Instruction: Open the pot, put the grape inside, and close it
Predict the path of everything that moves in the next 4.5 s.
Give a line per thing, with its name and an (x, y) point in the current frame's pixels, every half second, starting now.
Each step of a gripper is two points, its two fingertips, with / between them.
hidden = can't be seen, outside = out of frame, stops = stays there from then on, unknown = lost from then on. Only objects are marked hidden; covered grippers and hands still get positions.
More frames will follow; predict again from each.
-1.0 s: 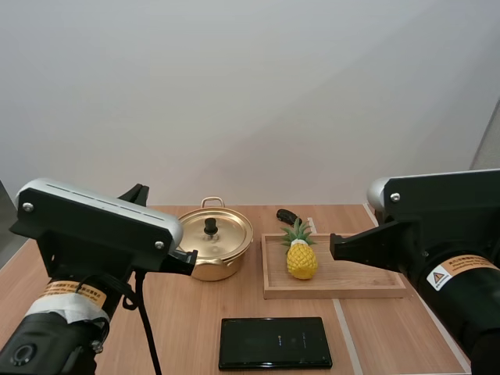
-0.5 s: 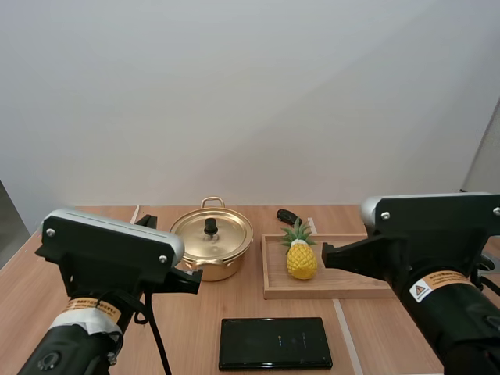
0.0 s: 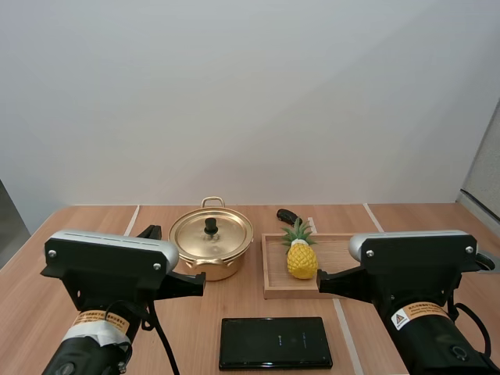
robot's left gripper: (156, 231)/(156, 231) (158, 238)/(158, 238) (160, 264)/(160, 264) stops
robot's right gripper: (365, 240)/(365, 240) (363, 246)/(363, 246) (358, 272)/(358, 272) stops

